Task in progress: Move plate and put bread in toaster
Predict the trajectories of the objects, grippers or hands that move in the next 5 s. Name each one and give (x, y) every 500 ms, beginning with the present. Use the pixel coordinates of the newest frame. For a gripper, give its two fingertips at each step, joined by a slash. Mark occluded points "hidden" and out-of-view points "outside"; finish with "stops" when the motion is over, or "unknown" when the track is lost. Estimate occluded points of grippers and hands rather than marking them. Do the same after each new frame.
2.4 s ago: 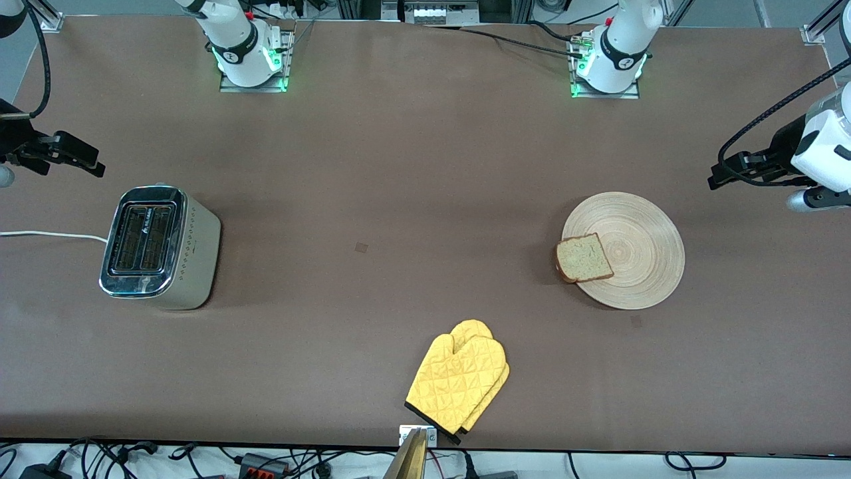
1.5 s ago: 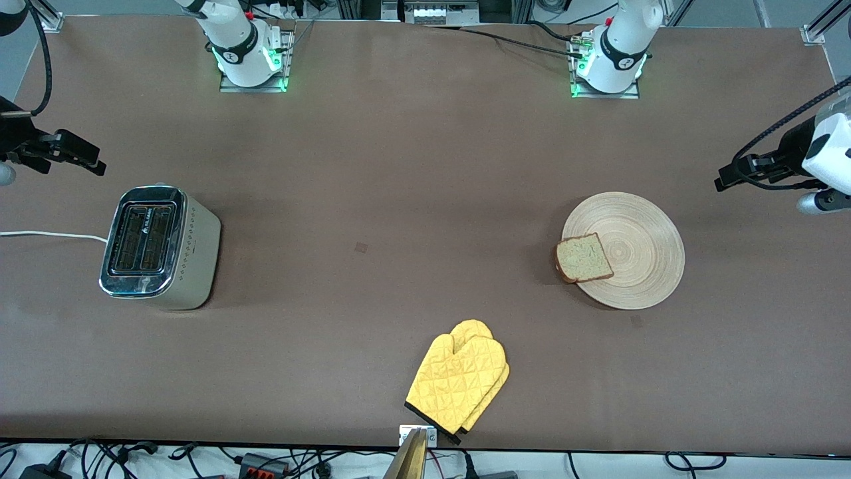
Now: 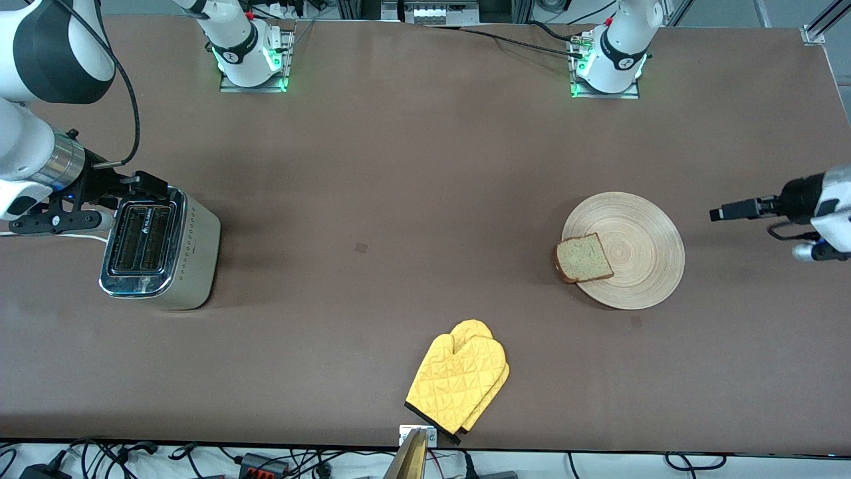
round wooden plate: (622, 250) (622, 250) (622, 250) (621, 250) (617, 250) (611, 250) (575, 254) (527, 251) (452, 240) (403, 232) (392, 232)
slice of bread: (582, 258) (582, 258) (582, 258) (580, 258) (577, 258) (570, 258) (534, 262) (485, 256) (406, 239) (358, 231) (349, 232)
robot's left gripper: (712, 216)/(747, 213) (704, 236)/(723, 238) (674, 235)/(689, 238) (663, 237)/(676, 241) (662, 237)/(674, 241) (655, 238)/(658, 239) (637, 242)/(637, 242) (579, 245)/(579, 246) (498, 240)/(499, 241) (450, 232)/(451, 233) (436, 231)/(438, 233)
robot's right gripper: (118, 205)/(165, 202) (134, 211)/(178, 207) (136, 212)/(179, 208) (139, 214)/(182, 210) (139, 214)/(182, 210) (140, 214)/(182, 210) (139, 214)/(182, 210) (136, 215)/(179, 211) (132, 216)/(175, 212) (135, 218)/(178, 214) (147, 221)/(189, 217)

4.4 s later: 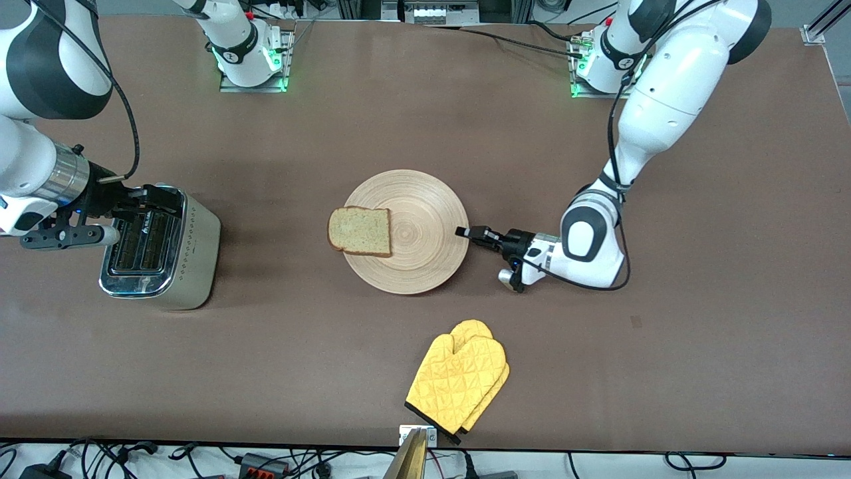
round wooden plate: (406, 232) (394, 232) (386, 233) (398, 235) (411, 236) (418, 237) stops
slice of bread: (360, 230) (351, 232) (345, 233) (361, 230) (375, 228) (382, 228) stops
robot's left gripper: (456, 231)/(457, 232) (439, 233)/(440, 234) (432, 232)/(434, 234) (451, 246)/(454, 248) (486, 253)/(489, 256) (501, 258)/(504, 261) (555, 263)/(557, 267) (618, 249)/(621, 253) (692, 228)/(699, 234) (735, 205)/(757, 218) (726, 197)/(769, 224)
robot's right gripper: (134, 218)/(177, 214) (140, 220)/(182, 216) (177, 224)/(219, 218) (221, 230)/(259, 223) (264, 237)/(301, 231) (281, 237)/(317, 233) (315, 228)/(347, 228) (337, 224)/(366, 226) (350, 221)/(369, 223) (358, 223)/(365, 224) (361, 225)/(364, 225)

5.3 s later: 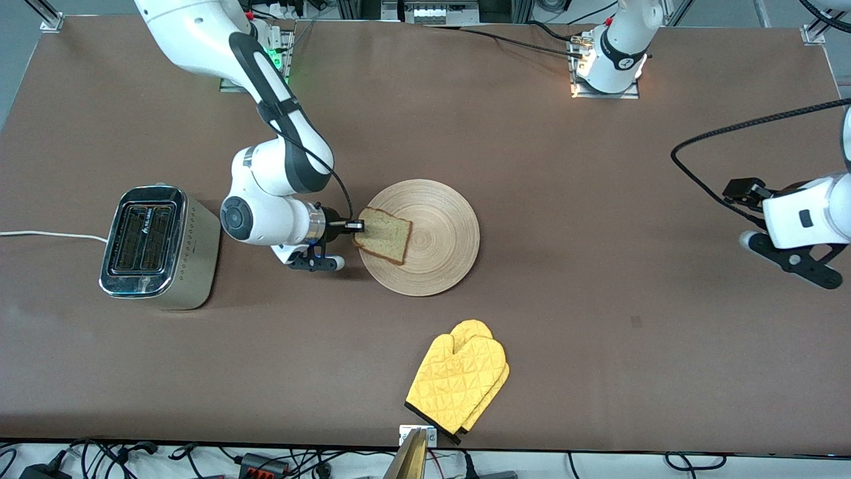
slice of bread: (383, 236) (300, 240) (201, 224) (173, 226) (149, 229) (134, 230) (142, 232) stops
robot's left gripper: (728, 198)/(776, 224) (749, 201)/(804, 220) (750, 195)/(804, 205) (731, 184)/(784, 191) (732, 182)/(786, 188) (730, 183)/(784, 189) (739, 188)/(796, 194) (724, 173)/(777, 175) stops
robot's right gripper: (359, 227)/(361, 227) (280, 229)/(284, 229) (173, 212)/(177, 213) (113, 208)/(117, 209) (104, 211)/(109, 211) (106, 214)/(110, 214) (119, 218)/(124, 218) (127, 225)/(131, 225) (138, 224)/(142, 224) (122, 229)/(149, 231) (84, 238)/(135, 240)

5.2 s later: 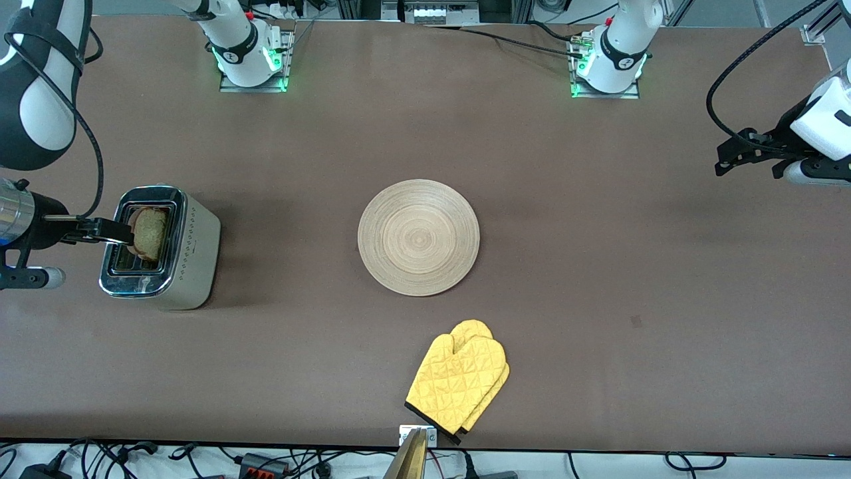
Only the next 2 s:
robot's right gripper: (78, 238)/(129, 240) (70, 249)/(121, 253) (36, 232)/(85, 236) (36, 212)/(87, 215) (51, 187)/(101, 190)

